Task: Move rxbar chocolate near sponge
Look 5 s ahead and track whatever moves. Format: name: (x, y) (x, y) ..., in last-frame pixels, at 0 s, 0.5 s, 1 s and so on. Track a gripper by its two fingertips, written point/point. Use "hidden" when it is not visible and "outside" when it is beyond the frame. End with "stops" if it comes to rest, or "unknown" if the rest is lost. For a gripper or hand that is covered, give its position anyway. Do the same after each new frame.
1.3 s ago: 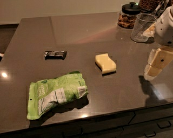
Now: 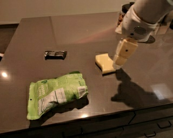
black rxbar chocolate bar: (56, 55) (56, 55) (56, 55) (56, 55) (56, 55) (56, 55) (56, 55) (56, 56) (64, 54) (81, 47) (96, 44)
robot gripper with tan fingers: (116, 68)/(116, 31) (95, 63)/(99, 30) (76, 59)/(82, 31) (66, 60)/(72, 34) (57, 62)/(63, 37) (49, 63)/(54, 40) (46, 64)/(51, 45) (49, 59)/(51, 51) (56, 55)/(58, 50) (74, 47)/(77, 43) (89, 44)/(92, 39)

